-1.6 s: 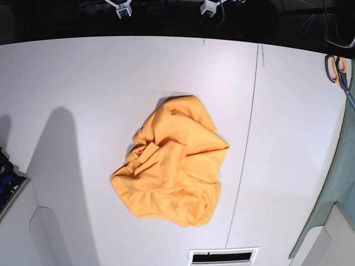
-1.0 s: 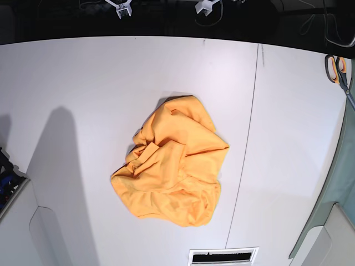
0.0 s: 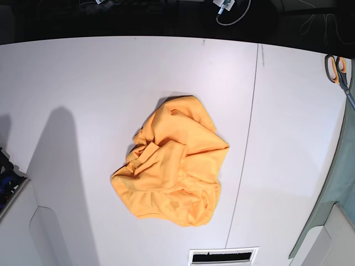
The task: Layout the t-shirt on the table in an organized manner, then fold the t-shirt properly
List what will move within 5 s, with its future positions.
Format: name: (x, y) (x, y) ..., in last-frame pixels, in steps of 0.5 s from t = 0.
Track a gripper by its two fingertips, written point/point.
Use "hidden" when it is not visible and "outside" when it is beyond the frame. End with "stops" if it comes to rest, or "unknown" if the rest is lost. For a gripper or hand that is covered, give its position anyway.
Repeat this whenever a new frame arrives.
orange t-shirt: (173, 165) (173, 165) (173, 165) (173, 165) (173, 165) (172, 166) (177, 165) (185, 162) (168, 150) (137, 127) (128, 121)
robot's left gripper: outside (222, 17)/(210, 13) (244, 43)/(232, 34) (254, 100)/(237, 88) (230, 141)/(215, 136) (213, 146)/(197, 143) (214, 143)/(213, 143) (248, 161)/(247, 160) (236, 139)/(235, 138) (221, 97)/(221, 97) (227, 105)/(219, 96)
robot's right gripper: outside (134, 0)/(133, 1) (136, 72)/(136, 73) (143, 143)/(126, 147) (180, 152)/(165, 155) (174, 152)/(159, 154) (162, 172)/(161, 172) (107, 199)/(106, 199) (63, 152)/(62, 152) (38, 102)/(37, 102) (38, 97)/(29, 93)

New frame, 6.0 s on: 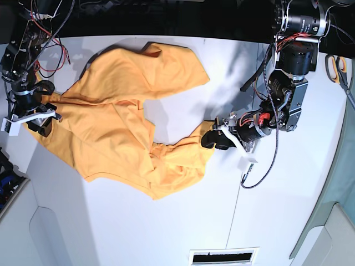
orange t-shirt: (123, 117) (121, 117) (118, 116) (117, 117) (117, 121) (121, 125) (121, 125) (121, 125) (121, 125) (134, 126) (148, 128)
robot's left gripper: (214, 146)/(200, 143) (195, 138)/(194, 137) (211, 147)/(210, 147) (233, 170)/(232, 169) (235, 241)/(234, 240) (216, 195)/(203, 189) (203, 111)/(193, 97) (208, 90)/(197, 76) (205, 90)/(194, 76) (196, 93)/(195, 92) (243, 197)/(242, 196)
robot's right gripper: (48, 137)/(39, 132) (44, 130)/(36, 125) (39, 123)/(39, 123) (21, 122)/(21, 121) (22, 121)/(21, 121) (27, 125)/(20, 120) (39, 145)/(31, 142) (45, 135)/(38, 132) (48, 126)/(40, 123) (47, 126)/(40, 123) (46, 128)/(38, 125)

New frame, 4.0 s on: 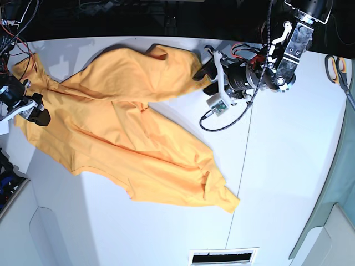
orange t-shirt: (121, 125) (135, 127) (148, 128) (157, 129) (159, 128) (158, 127) (157, 127) (139, 141) stops
robot's left gripper: (202, 88)/(191, 74) (200, 99)/(199, 98) (245, 197)/(244, 196) (263, 160)/(262, 159) (261, 114)/(258, 109) (254, 79)/(252, 75) (260, 74)/(259, 72) (264, 72)/(263, 70) (220, 32)/(216, 10) (232, 86)/(223, 64) (223, 115)/(211, 103)
robot's right gripper: (48, 126)/(40, 123) (47, 127)/(39, 124) (46, 128)/(39, 125) (46, 128)/(38, 125) (73, 130)/(59, 128) (100, 139)/(87, 136) (90, 150)/(90, 150) (42, 184)/(42, 184) (58, 178)/(47, 175) (96, 124)/(85, 124) (129, 75)/(117, 75)

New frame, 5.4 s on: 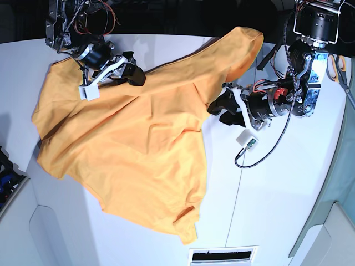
orange t-shirt: (139, 139) (134, 139) (130, 138) (131, 138) (131, 137) (131, 137) (130, 137) (129, 137) (129, 137) (129, 137) (117, 139)
robot's left gripper: (219, 121)/(207, 111) (195, 93)/(194, 92) (211, 127)/(210, 126) (207, 112)/(206, 111) (208, 114)/(202, 109) (207, 116)/(198, 110) (206, 115)/(198, 109) (204, 118)/(196, 111) (204, 119)/(196, 112) (204, 118)/(196, 112) (196, 125)/(184, 114)
robot's right gripper: (143, 86)/(132, 85) (133, 88)/(132, 88) (69, 104)/(69, 104) (61, 105)/(61, 105) (120, 76)/(114, 76) (182, 62)/(168, 65) (181, 67)/(181, 67) (160, 73)/(149, 74) (155, 63)/(144, 64) (181, 63)/(178, 64) (123, 84)/(123, 84)

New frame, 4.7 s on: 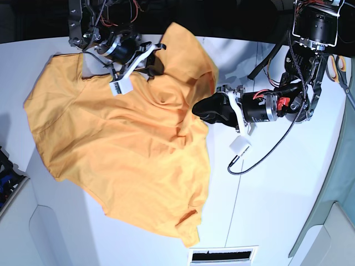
orange t-shirt: (129, 138) (105, 139) (98, 139) (93, 137) (93, 132) (93, 127) stops
robot's left gripper: (200, 119)/(192, 112) (199, 126)/(187, 114) (174, 122)/(160, 116) (145, 127)/(144, 127) (172, 151)/(171, 151) (96, 139)/(95, 138) (100, 112)/(90, 98) (92, 139)/(81, 124) (102, 139)/(90, 125) (106, 144)/(96, 130) (141, 117)/(132, 104)
robot's right gripper: (166, 76)/(165, 76) (80, 86)/(79, 86) (58, 85)/(57, 85) (62, 85)/(61, 85) (77, 77)/(76, 77) (81, 65)/(80, 65) (82, 71)/(79, 70) (77, 96)/(67, 97) (145, 88)/(126, 95) (155, 83)/(136, 90) (156, 83)/(137, 90)

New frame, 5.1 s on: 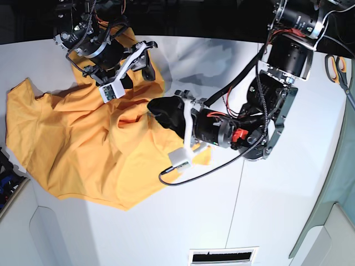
orange t-shirt: (94, 125) (94, 125) (94, 125) (94, 126) (95, 129) (96, 132) (96, 133) (96, 135) (96, 135) (96, 137) (95, 138)
robot's left gripper: (156, 118)/(148, 106) (207, 137)/(198, 127) (214, 139)/(205, 129) (213, 140)/(204, 130) (222, 150)/(213, 141) (190, 131)/(180, 122) (162, 132)/(151, 122) (164, 111)/(154, 100) (168, 98)/(156, 90) stops
robot's right gripper: (156, 82)/(137, 89) (184, 78)/(164, 88) (170, 83)/(153, 93) (154, 86)/(153, 87) (153, 123)/(152, 123) (31, 125)/(30, 125) (45, 106)/(27, 104) (126, 79)/(106, 84) (127, 84)/(107, 89) (130, 112)/(111, 116) (128, 120)/(127, 120)

